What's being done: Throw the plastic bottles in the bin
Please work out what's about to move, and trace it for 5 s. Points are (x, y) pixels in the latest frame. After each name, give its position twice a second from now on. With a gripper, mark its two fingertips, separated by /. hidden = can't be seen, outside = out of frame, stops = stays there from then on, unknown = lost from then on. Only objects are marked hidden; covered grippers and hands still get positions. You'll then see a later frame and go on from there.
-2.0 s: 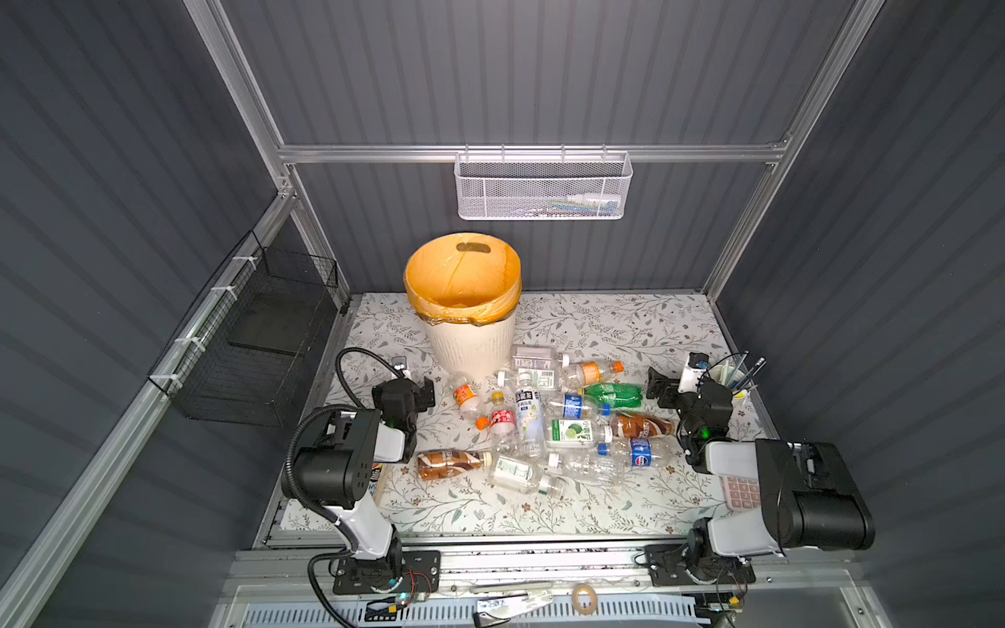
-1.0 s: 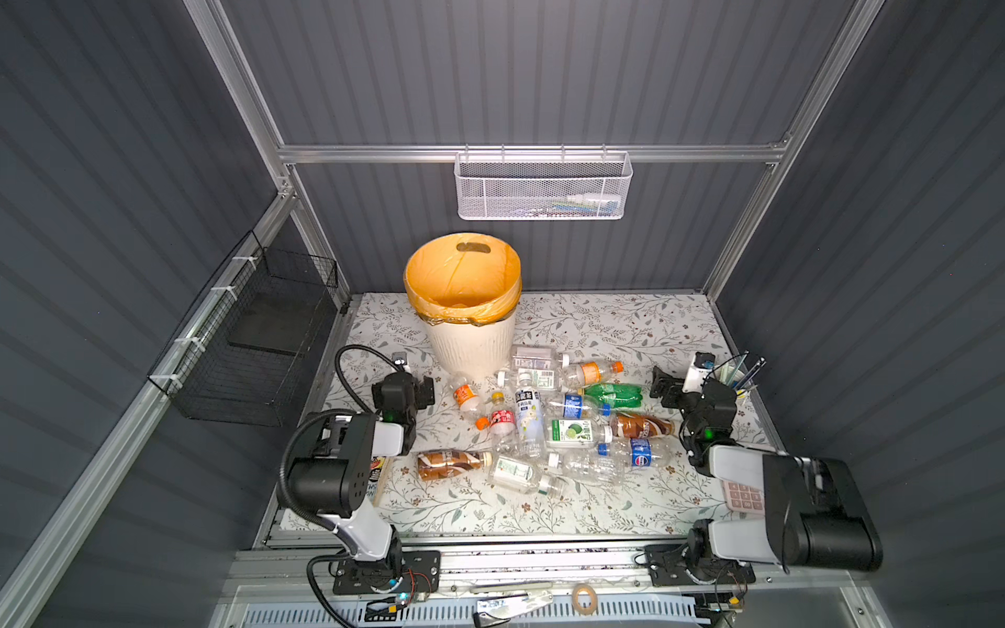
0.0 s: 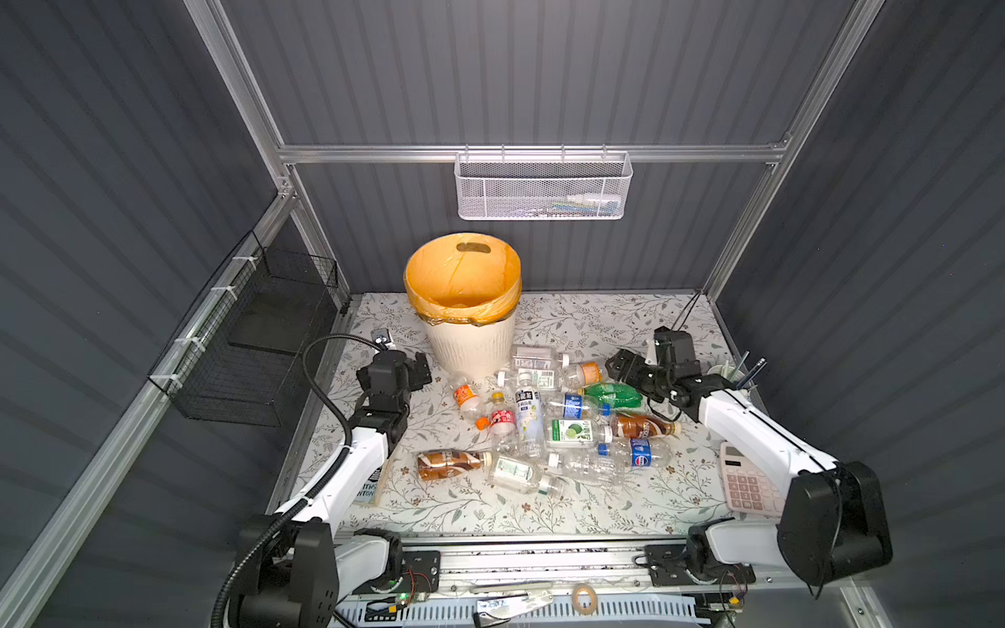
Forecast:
orange-capped clear bottle: (590, 372) (590, 372) (590, 372) (590, 372) (592, 375) (599, 358) (613, 310) (545, 217) hidden hidden hidden
robot's left gripper: (378, 364)/(418, 355) (379, 371)/(419, 362) (380, 375)/(419, 366) (381, 376)/(420, 367) (381, 376)/(420, 367) (381, 378)/(420, 369) (378, 384)/(416, 372) (379, 387)/(418, 375) (377, 388)/(416, 376) (384, 388)/(423, 377) (421, 403)/(459, 393)
robot's right gripper: (608, 362)/(637, 376) (593, 359)/(618, 373) (586, 361)/(609, 374) (582, 362)/(605, 376) (584, 361)/(605, 376) (587, 361)/(602, 372) (602, 334)/(614, 344) (535, 222)/(547, 227) (523, 250)/(553, 252) (588, 292)/(618, 298) (618, 346)/(648, 357)

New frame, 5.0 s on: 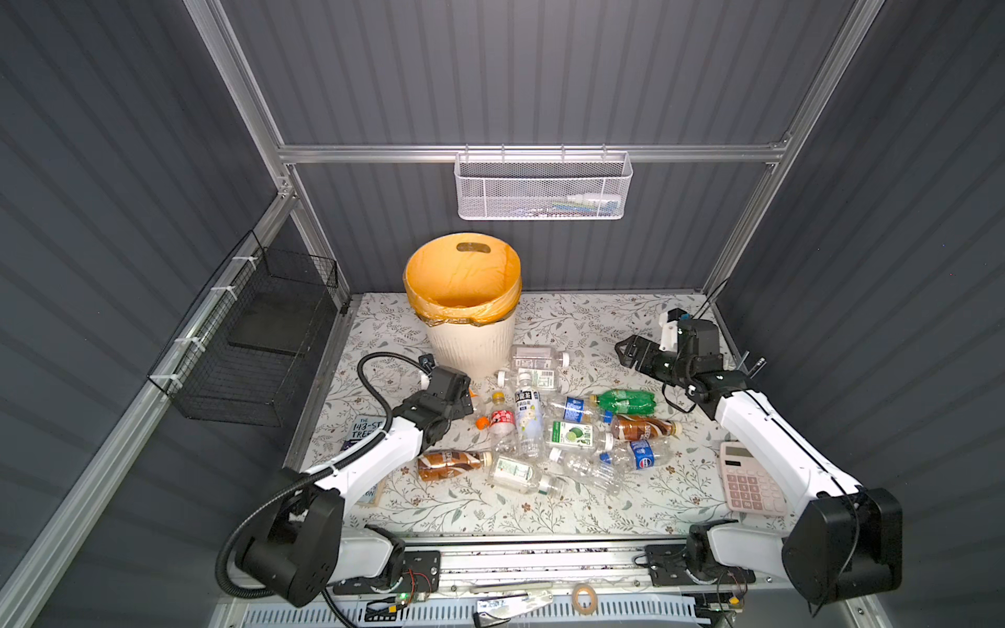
orange-label clear bottle: (466, 399) (466, 399) (463, 403) (441, 394) (399, 294) hidden hidden hidden hidden hidden hidden
robot's left gripper: (421, 403)/(459, 393) (442, 404)/(474, 390) (449, 408)/(471, 397) (433, 390)/(450, 380) (393, 297)/(416, 288) (448, 253)/(492, 251) (415, 282)/(462, 277) (377, 329)/(421, 314) (336, 361)/(376, 338) (340, 370)/(378, 346) (342, 372)/(379, 348)
robot's right gripper: (618, 346)/(648, 357) (623, 356)/(653, 369) (624, 357)/(654, 370) (632, 356)/(662, 370) (636, 350)/(665, 363) (637, 353)/(666, 364) (634, 356)/(663, 366) (542, 368)/(568, 355) (476, 438)/(488, 411) (454, 470)/(461, 439) (448, 479)/(453, 450)

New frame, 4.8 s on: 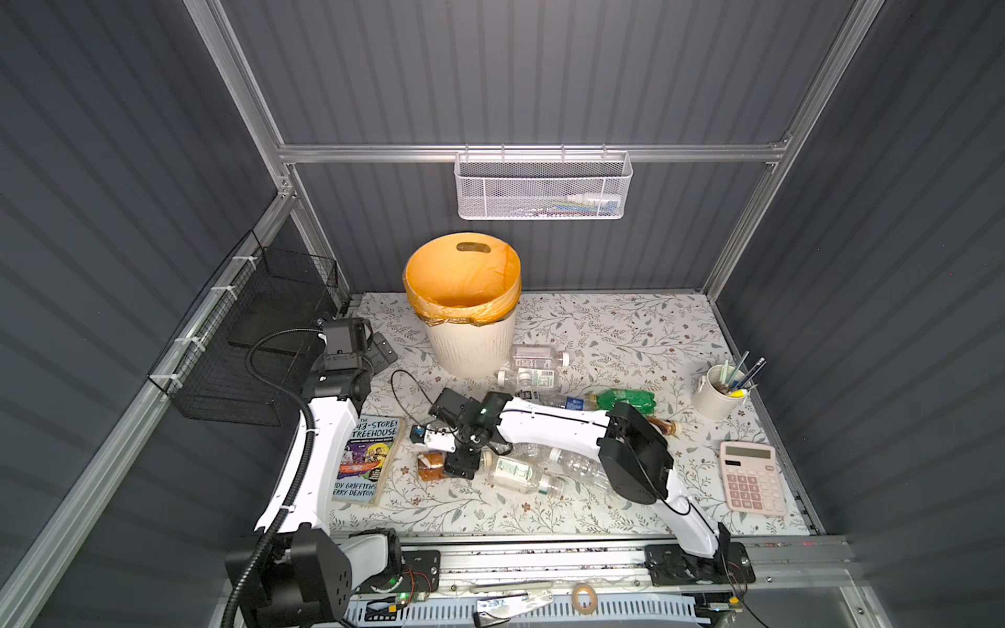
brown coffee bottle: (451, 463) (448, 460) (496, 368) (535, 275) hidden hidden hidden hidden hidden hidden hidden
robot's left gripper: (342, 370)/(379, 346) (343, 374)/(380, 350) (342, 372)/(378, 347) (358, 372)/(395, 351) (374, 369)/(415, 353) (406, 365)/(449, 359) (472, 379)/(512, 383) (506, 405)/(539, 411) (511, 416)/(542, 420) (516, 421)/(545, 425) (522, 421)/(546, 424)
robot's right gripper: (448, 475)/(453, 445) (447, 473)/(450, 452) (467, 415)/(475, 395) (529, 291)/(545, 278) (490, 276)/(524, 258) (579, 289)/(618, 279) (631, 351)/(667, 358) (640, 358)/(674, 370) stops

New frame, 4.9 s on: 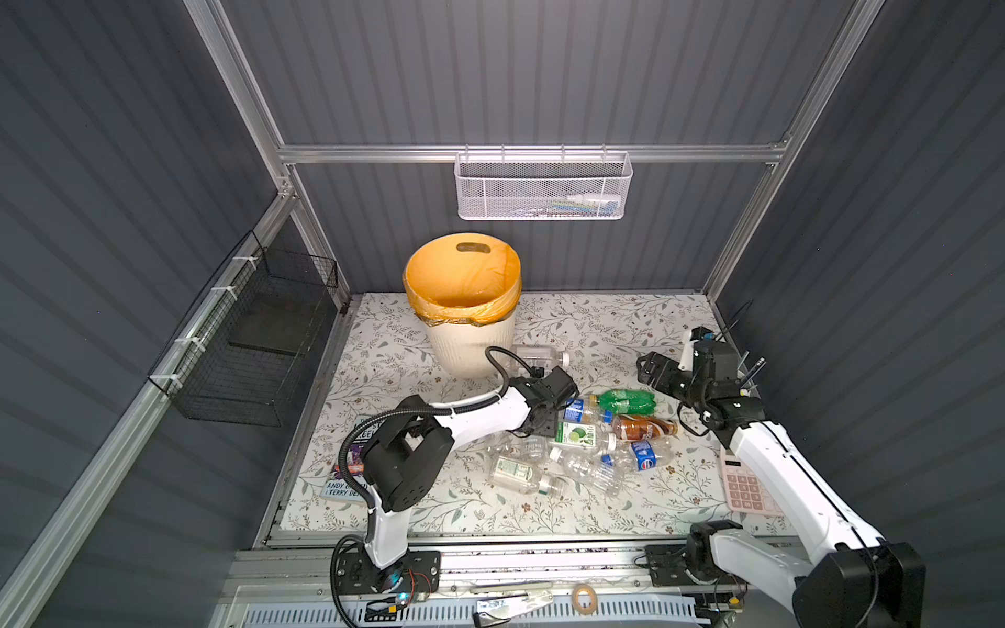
tall white-label bottle: (531, 419) (531, 400) (518, 327) (502, 248) hidden hidden (462, 306) (462, 306) (462, 306) hidden hidden
red-label yellow-capped bottle: (501, 422) (501, 422) (501, 422) (501, 422) (501, 422) (501, 422) (501, 422) hidden hidden hidden (498, 239)
robot's left gripper: (520, 422)/(546, 425) (523, 418)/(542, 420) (500, 346)/(521, 347) (467, 227)/(499, 229) (452, 248)/(501, 252) (463, 332)/(507, 336) (471, 414)/(511, 417) (487, 431)/(520, 434) (494, 428)/(515, 428) (494, 352)/(518, 356) (468, 246)/(509, 253)

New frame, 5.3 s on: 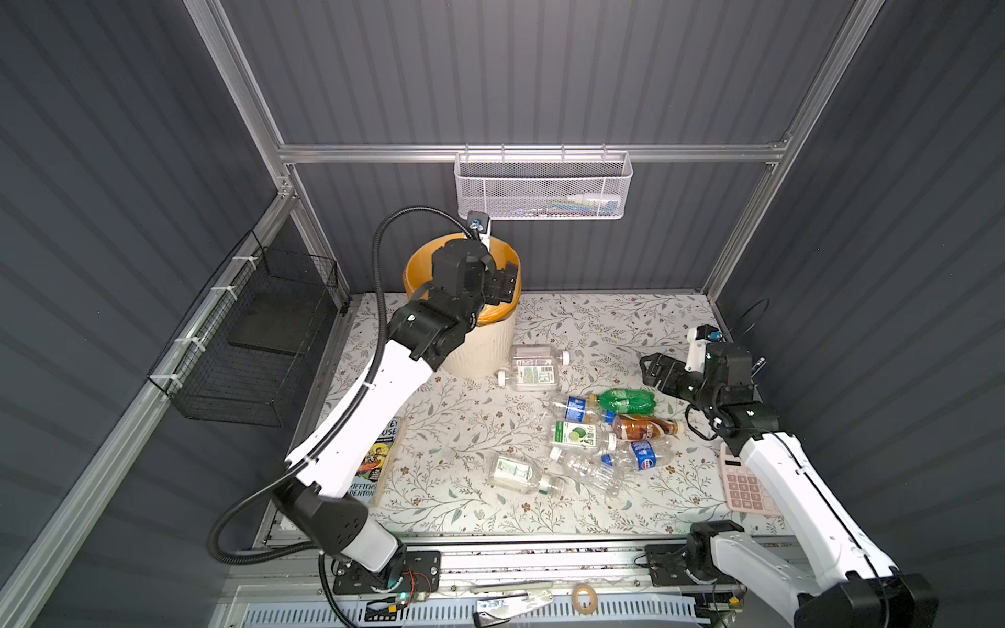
square pale-label bottle: (518, 473) (518, 473) (518, 473) (518, 473) (518, 468) (529, 422) (551, 290) (479, 263) (444, 294) (452, 306) (452, 306)
robot's left gripper: (460, 256)/(508, 264) (420, 309)/(467, 310) (356, 336)/(401, 323) (360, 343)/(404, 329) (360, 344)/(405, 329) (357, 346)/(403, 331) (365, 358)/(410, 345) (377, 360)/(421, 349) (423, 355)/(468, 357) (533, 386)/(564, 418) (594, 440)/(601, 481)
robot's right gripper: (644, 360)/(677, 371) (552, 392)/(581, 376) (520, 474)/(538, 444) (512, 492)/(525, 461) (511, 484)/(519, 463) (516, 431)/(527, 411) (555, 297)/(575, 284) (501, 255)/(537, 238) (594, 287)/(635, 278) (659, 350)/(695, 359) (661, 357)/(694, 369)

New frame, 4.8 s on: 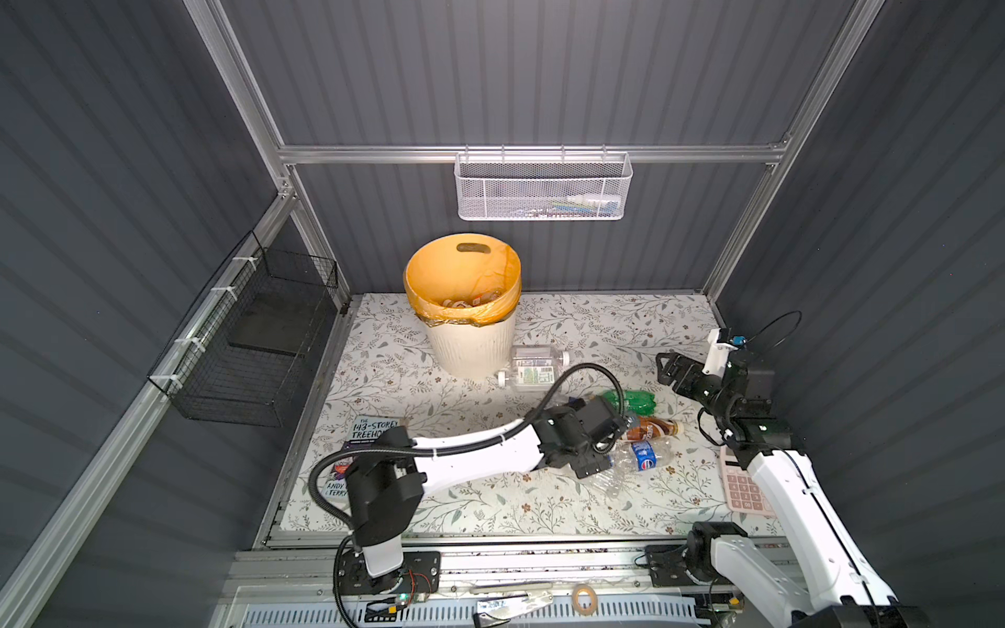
clear unlabelled bottle: (586, 468) (586, 468) (586, 468) (551, 368) (488, 246) (475, 273) (465, 294) stops
robot's left gripper: (582, 414)/(599, 455) (589, 454)/(591, 490) (586, 466)/(588, 489) (578, 385)/(592, 406) (472, 247)/(501, 259) (453, 269)/(499, 281) (530, 342)/(564, 372) (580, 413)/(592, 453) (572, 423)/(581, 461) (574, 419)/(582, 457) (568, 429)/(576, 457)

